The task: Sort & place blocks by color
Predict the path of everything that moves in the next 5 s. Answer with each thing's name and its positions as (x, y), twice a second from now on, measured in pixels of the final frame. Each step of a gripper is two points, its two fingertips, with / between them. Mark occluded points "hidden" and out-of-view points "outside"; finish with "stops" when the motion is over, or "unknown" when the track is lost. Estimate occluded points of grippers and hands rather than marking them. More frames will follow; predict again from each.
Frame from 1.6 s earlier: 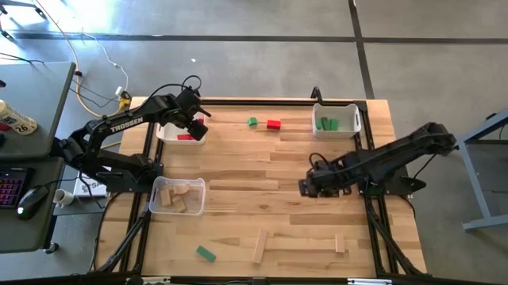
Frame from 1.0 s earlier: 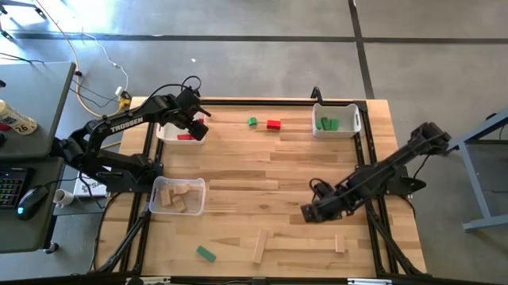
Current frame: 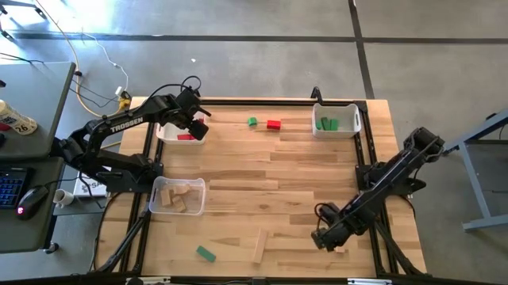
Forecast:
robot's left gripper: (190, 123)/(197, 128) (190, 123)/(197, 128) (190, 123)/(197, 128) (190, 123)/(197, 128) (190, 123)/(197, 128) (195, 128)/(201, 133) (198, 134)/(205, 139) (201, 144)/(207, 150) (205, 161)/(210, 167) (203, 181)/(208, 187) (200, 188)/(205, 195)
robot's right gripper: (324, 242)/(333, 238) (333, 250)/(335, 239) (331, 248)/(334, 237) (334, 249)/(334, 238) (334, 248)/(331, 237) (341, 253)/(336, 241) (350, 255)/(345, 244) (352, 254)/(344, 244) (349, 251)/(339, 244) (348, 249)/(337, 245) (345, 250)/(335, 247)

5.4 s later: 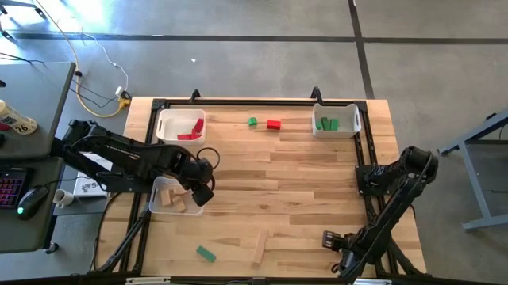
short wooden block: hidden hidden hidden hidden (329, 240) hidden hidden hidden hidden (254, 173) (250, 160)
robot's left gripper: (200, 188)/(205, 195) (201, 187)/(206, 194) (200, 187)/(206, 194) (201, 187)/(206, 194) (203, 185)/(208, 192) (220, 186)/(224, 193) (229, 186)/(232, 194) (233, 186)/(234, 195) (236, 187)/(235, 196) (239, 181)/(238, 191) (243, 165)/(244, 173)
robot's right gripper: (346, 248)/(335, 246) (346, 248)/(336, 245) (343, 247)/(338, 245) (341, 246)/(336, 243) (329, 243)/(326, 238) (302, 231)/(302, 226) (278, 209)/(279, 203) (261, 195)/(263, 190) (256, 191)/(259, 186) (253, 176)/(255, 171) (246, 162)/(249, 156)

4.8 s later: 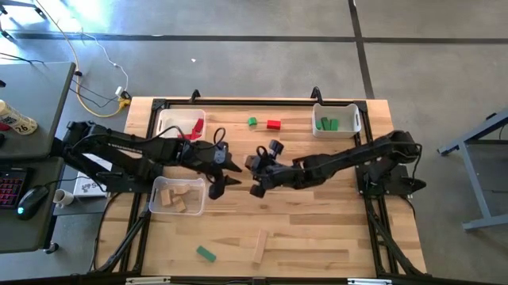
short wooden block: (251, 162) (249, 157) (250, 152) (250, 150) (250, 149) (250, 148) (249, 148) (238, 150) (219, 158) hidden hidden
robot's left gripper: (242, 172)/(241, 182) (247, 158)/(250, 165) (247, 146)/(251, 150) (247, 145)/(249, 148) (247, 146)/(248, 147) (247, 147)/(247, 148) (247, 146)/(248, 147) (242, 147)/(242, 148) (219, 155)/(220, 156) (191, 178)/(191, 179) (180, 192)/(180, 194)
robot's right gripper: (246, 165)/(249, 160) (248, 159)/(250, 153) (246, 155)/(249, 149) (246, 153)/(248, 147) (246, 153)/(249, 147) (246, 154)/(249, 147) (244, 157)/(249, 146) (244, 157)/(251, 143) (245, 164)/(251, 150) (243, 178)/(247, 165) (245, 196)/(247, 183)

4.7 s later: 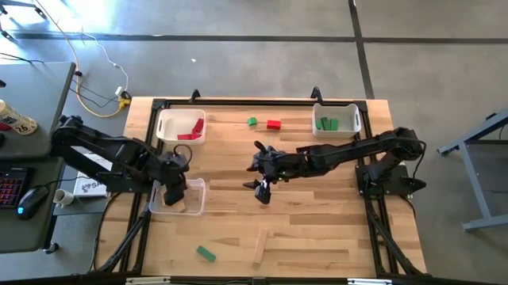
robot's left gripper: (186, 185)/(186, 186) (177, 196)/(178, 197) (175, 198)/(176, 202) (172, 200)/(174, 208) (180, 210)/(182, 218) (200, 216)/(200, 222) (202, 213)/(203, 218) stops
robot's right gripper: (243, 184)/(247, 171) (247, 207)/(247, 193) (252, 223)/(249, 208) (256, 231)/(251, 216) (260, 240)/(253, 225) (264, 244)/(254, 231) (268, 251)/(256, 240) (268, 250)/(256, 242) (266, 245)/(255, 236) (268, 244)/(257, 236) (265, 241)/(261, 238)

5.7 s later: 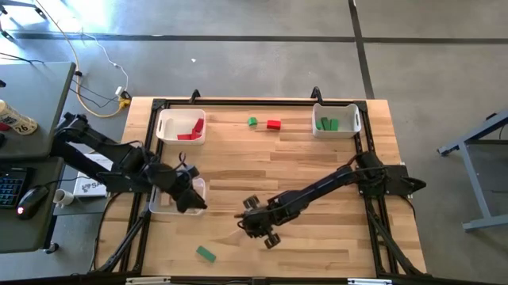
long wooden block: (249, 224) (242, 209) (234, 198) (225, 191) (220, 188) (218, 189) (213, 189) (201, 192) (183, 190) (177, 189) (175, 191)
robot's left gripper: (205, 203)/(207, 208) (206, 193)/(207, 198) (209, 186)/(210, 191) (208, 187)/(210, 191) (210, 187)/(211, 189) (211, 185)/(211, 186) (201, 186)/(201, 187) (190, 188)/(190, 189) (169, 190)/(169, 191) (165, 184)/(166, 185) (166, 184)/(167, 186)
robot's right gripper: (252, 231)/(249, 226) (240, 216)/(239, 210) (231, 203)/(231, 197) (228, 191)/(230, 185) (227, 191)/(228, 185) (226, 194)/(228, 183) (225, 195)/(229, 181) (223, 188)/(228, 174) (227, 180)/(233, 166) (235, 173)/(240, 160) (239, 162)/(245, 150)

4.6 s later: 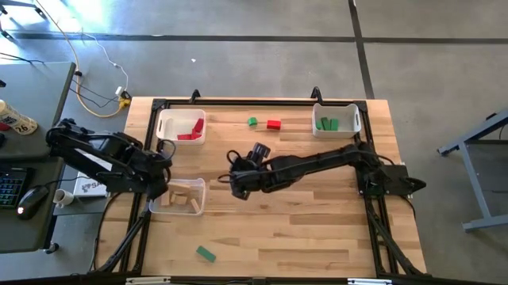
long wooden block: (176, 188) (175, 191) (175, 195) (177, 200) stops
robot's left gripper: (165, 184)/(166, 186) (166, 184)/(167, 187) (166, 182)/(168, 188) (175, 179)/(178, 186) (199, 159)/(203, 166) (205, 137)/(209, 143) (202, 128)/(207, 133) stops
robot's right gripper: (236, 171)/(242, 159) (240, 160)/(246, 149) (251, 149)/(258, 138) (262, 136)/(267, 125) (271, 130)/(275, 120) (274, 122)/(277, 112) (273, 118)/(276, 109) (278, 126)/(279, 116) (276, 128)/(276, 118) stops

